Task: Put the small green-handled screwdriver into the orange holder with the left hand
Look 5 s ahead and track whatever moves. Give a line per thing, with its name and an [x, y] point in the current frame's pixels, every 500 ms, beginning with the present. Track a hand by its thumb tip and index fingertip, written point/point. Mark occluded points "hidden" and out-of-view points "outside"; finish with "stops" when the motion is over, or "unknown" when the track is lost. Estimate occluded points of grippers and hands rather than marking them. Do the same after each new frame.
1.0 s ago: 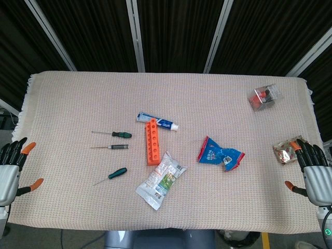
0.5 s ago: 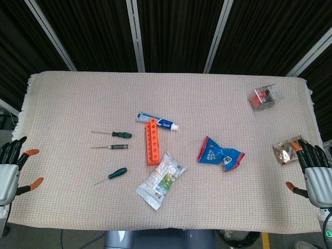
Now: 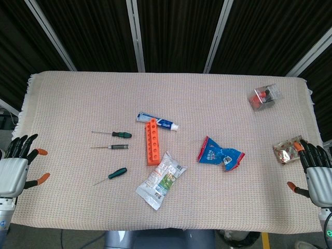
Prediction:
small green-handled screwdriver: [112, 134] [112, 134] [112, 134] [112, 134] [112, 134] [112, 135] [114, 133] [121, 131] [132, 127] [154, 129] [164, 128]
left robot hand: [49, 174]/[47, 154] [74, 156]/[76, 141] [100, 141]/[103, 128] [118, 139]/[121, 130] [121, 139]/[122, 131] [124, 139]/[125, 132] [127, 138]/[128, 131] [131, 133]/[132, 126] [138, 127]/[139, 118] [158, 128]/[160, 119] [167, 127]/[168, 118]
right robot hand: [288, 183]/[295, 142] [289, 183]/[296, 143] [294, 184]/[302, 145] [299, 186]/[308, 147] [301, 187]/[312, 148] [304, 188]/[316, 149] [306, 188]/[317, 150] [304, 188]/[315, 150] [301, 187]/[311, 150] [304, 189]/[315, 152] [308, 191]/[320, 154]

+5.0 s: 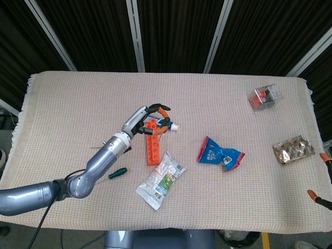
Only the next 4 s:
small green-handled screwdriver: [164, 128] [158, 125] [157, 123] [157, 124] [156, 127] [155, 131] [153, 134] stops
left robot hand: [167, 127]/[168, 118] [160, 125]/[161, 115] [159, 122]/[160, 114] [160, 123]/[160, 114] [159, 127]/[159, 117] [156, 132]/[157, 123] [154, 135]/[153, 126] [150, 137]/[154, 123] [147, 133]/[143, 98]

